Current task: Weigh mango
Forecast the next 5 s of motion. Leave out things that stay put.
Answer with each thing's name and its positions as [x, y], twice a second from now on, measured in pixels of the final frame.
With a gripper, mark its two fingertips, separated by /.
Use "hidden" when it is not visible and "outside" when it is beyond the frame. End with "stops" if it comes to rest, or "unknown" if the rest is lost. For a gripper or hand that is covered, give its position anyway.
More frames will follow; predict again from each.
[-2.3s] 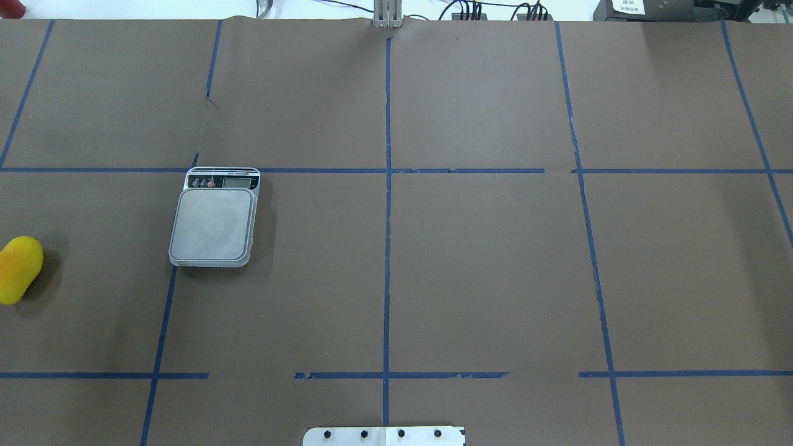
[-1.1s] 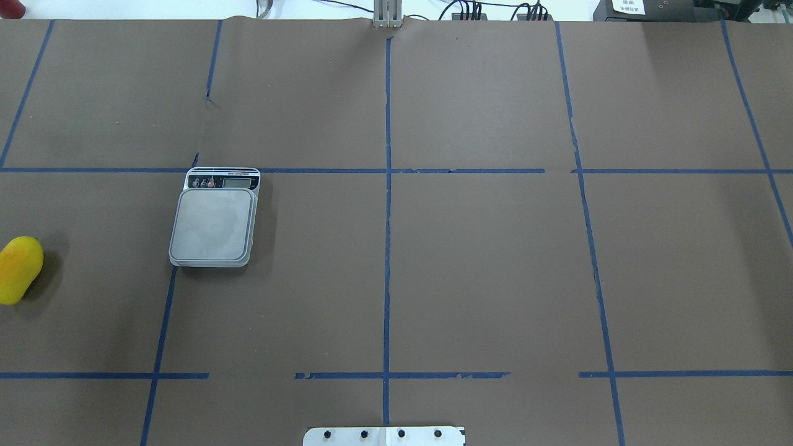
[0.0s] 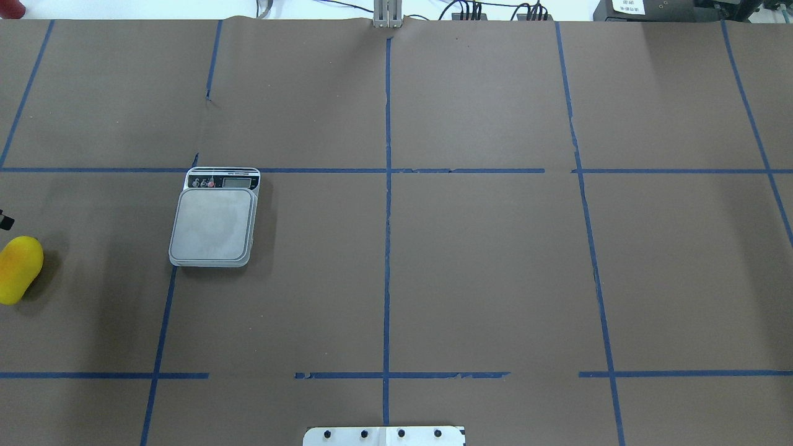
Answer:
yellow mango: [17, 269] [17, 272] [15, 274] [14, 274] [10, 275] [13, 275] [53, 265] [122, 246] [200, 226] [210, 215] [206, 208]
black robot gripper: [12, 225]/[4, 221] [19, 241]/[10, 237] [23, 253]/[15, 250] [21, 257]/[14, 255] [23, 269]/[16, 265] [29, 278]/[22, 272] [71, 268]/[63, 263] [142, 247]/[134, 242] [221, 224]/[212, 220] [231, 214]/[223, 209] [226, 208]/[220, 201]

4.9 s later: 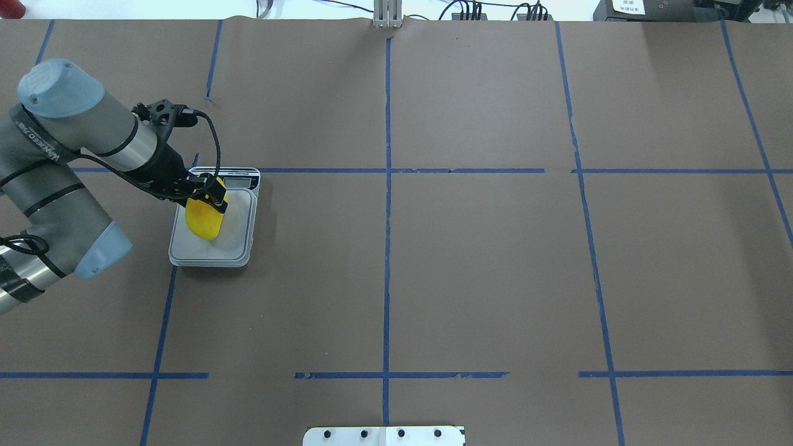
black robot gripper: [226, 208]/[219, 202] [220, 200]/[214, 191] [180, 182]/[174, 175] outside outside outside outside outside outside outside outside

